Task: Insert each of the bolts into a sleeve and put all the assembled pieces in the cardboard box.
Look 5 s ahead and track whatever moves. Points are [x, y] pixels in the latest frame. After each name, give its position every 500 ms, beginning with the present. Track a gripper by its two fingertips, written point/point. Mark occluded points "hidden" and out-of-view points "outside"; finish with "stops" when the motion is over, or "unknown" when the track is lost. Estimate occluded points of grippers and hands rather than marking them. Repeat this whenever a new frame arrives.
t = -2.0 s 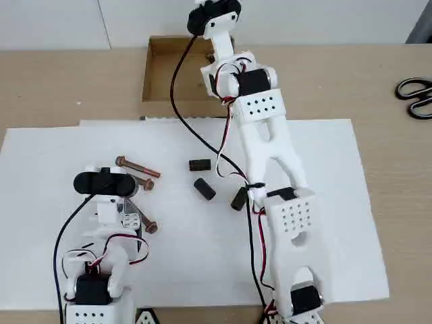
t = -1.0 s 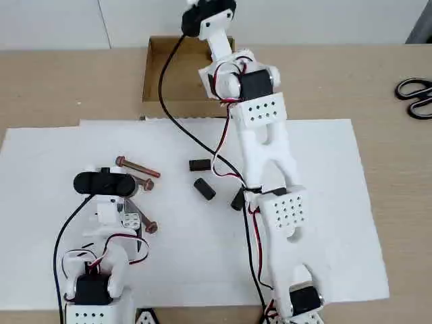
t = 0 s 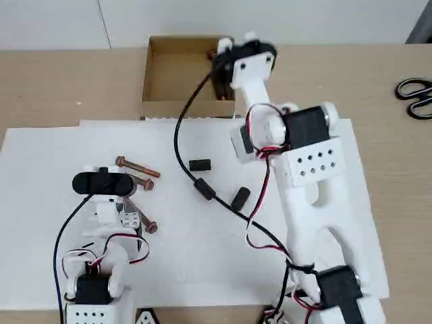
left gripper: [117, 171]/[123, 171] [117, 171]/[123, 171] [117, 171]/[123, 171] [117, 171]/[123, 171] [117, 171]/[123, 171] [117, 171]/[123, 171] [117, 171]/[123, 171] [114, 171]/[120, 171] [106, 171]/[112, 171] [105, 166]/[112, 165] [108, 158]/[115, 155]
right gripper: [244, 137]/[262, 134] [239, 198]/[260, 202] [227, 204]/[247, 209] [227, 202]/[248, 206] [227, 200]/[249, 203] [224, 198]/[247, 202] [225, 196]/[246, 200] [235, 187]/[252, 191] [251, 169]/[267, 173] [267, 173]/[283, 177] [284, 192]/[299, 197]

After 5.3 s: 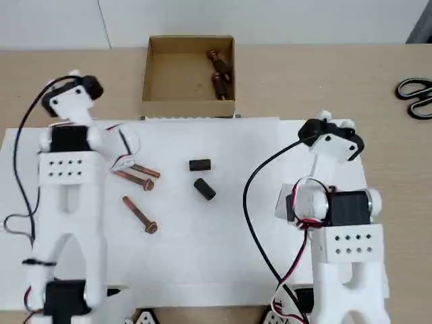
copper-coloured bolt: [138, 167] [138, 167] [138, 167] [138, 167] [139, 166] [138, 167] [138, 167] [139, 167] [138, 169] [165, 153] [178, 169]
left gripper: [110, 153]/[117, 148] [117, 165]/[130, 153] [120, 175]/[137, 158] [115, 171]/[128, 156] [117, 168]/[129, 154] [125, 167]/[140, 155] [124, 171]/[136, 160] [127, 173]/[138, 162] [128, 169]/[136, 161] [159, 144]/[167, 143] [172, 163]/[184, 161]
right gripper: [294, 204]/[308, 209] [301, 206]/[315, 212] [307, 207]/[321, 214] [307, 207]/[321, 214] [307, 206]/[321, 213] [307, 206]/[321, 213] [307, 206]/[321, 213] [307, 206]/[321, 213] [307, 206]/[321, 213] [294, 192]/[311, 194] [252, 217]/[267, 207]

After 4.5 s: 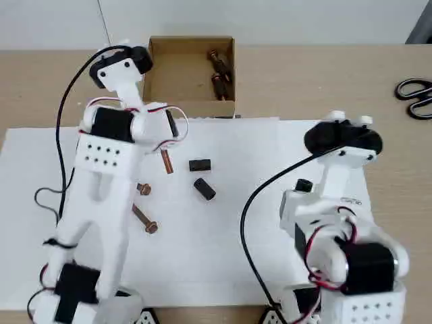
black sleeve: [303, 189] hidden hidden [200, 189] [195, 197] [187, 207] [182, 213] [182, 213] [183, 212] [191, 202] [204, 172]
copper-coloured bolt: [165, 153] [178, 169] [168, 180] [153, 175] [165, 181] [165, 183] [175, 205] [178, 208] [181, 206] hidden hidden
left gripper: [159, 144]/[167, 143] [172, 163]/[184, 161] [159, 169]/[173, 165] [140, 169]/[153, 161] [153, 174]/[167, 166] [154, 176]/[169, 168] [165, 200]/[178, 196] [168, 204]/[183, 207] [170, 204]/[187, 213] [130, 184]/[143, 188] [104, 174]/[113, 173]
right gripper: [294, 192]/[311, 194] [252, 217]/[267, 207] [213, 213]/[227, 201] [195, 200]/[207, 187] [189, 206]/[201, 192] [182, 215]/[193, 200] [178, 221]/[189, 206] [178, 221]/[189, 206] [179, 220]/[190, 205] [186, 211]/[198, 196] [198, 180]/[210, 167]

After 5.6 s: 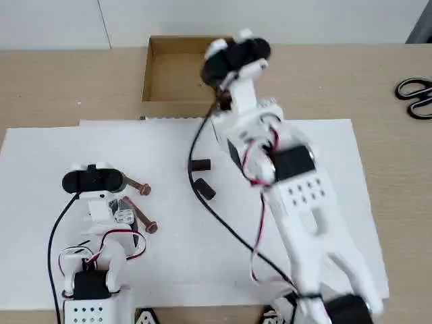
black sleeve: [225, 102] hidden hidden hidden hidden hidden [207, 77] stops
copper-coloured bolt: [222, 98] hidden [203, 76] hidden hidden [207, 76] stops
left gripper: [115, 187]/[120, 187] [115, 187]/[120, 187] [115, 187]/[120, 187] [115, 187]/[120, 187] [115, 187]/[120, 187] [105, 195]/[111, 195] [95, 202]/[102, 201] stops
right gripper: [218, 107]/[232, 99] [198, 80]/[209, 74] [198, 81]/[211, 72] [196, 75]/[213, 60] [200, 84]/[217, 73] [211, 134]/[227, 124] [206, 180]/[222, 170] [195, 194]/[213, 182] [195, 197]/[212, 185] [197, 198]/[212, 187] [208, 187]/[221, 178]

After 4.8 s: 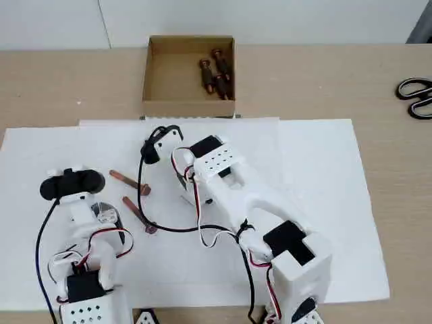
left gripper: [93, 202]/[100, 202] [94, 202]/[100, 202] [91, 192]/[98, 192] [89, 173]/[94, 178] [98, 168]/[100, 180] [116, 168]/[116, 182] [133, 168]/[132, 185] [135, 172]/[134, 188] [136, 175]/[136, 188] [140, 172]/[140, 181] [153, 155]/[154, 163]
right gripper: [198, 196]/[211, 187] [223, 173]/[236, 165] [259, 170]/[273, 166] [297, 198]/[312, 197] [306, 214]/[321, 214] [306, 216]/[321, 216] [305, 218]/[320, 218] [305, 218]/[320, 218] [305, 218]/[320, 218] [306, 216]/[321, 216] [302, 207]/[317, 206]

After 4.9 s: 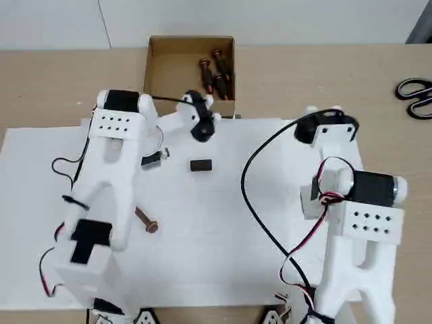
black sleeve: hidden hidden hidden hidden [212, 198] [212, 198] [212, 198] [211, 198] [210, 200] [206, 205] [210, 205]
copper-coloured bolt: hidden hidden hidden [173, 172] [173, 182] [182, 189] [185, 186] [188, 193] [192, 203] [197, 209] [205, 210]
left gripper: [152, 155]/[153, 163] [156, 157]/[162, 162] [161, 160]/[171, 160] [163, 163]/[177, 159] [162, 174]/[177, 169] [170, 181]/[185, 176] [173, 178]/[189, 173] [177, 186]/[193, 182] [182, 195]/[198, 193] [185, 201]/[200, 205] [188, 199]/[205, 215]
right gripper: [308, 207]/[323, 207] [278, 208]/[293, 203] [248, 208]/[263, 199] [217, 209]/[231, 196] [206, 206]/[220, 194] [205, 206]/[219, 193] [205, 206]/[219, 193] [205, 207]/[218, 194] [204, 208]/[217, 195] [201, 213]/[213, 200] [204, 213]/[217, 199]

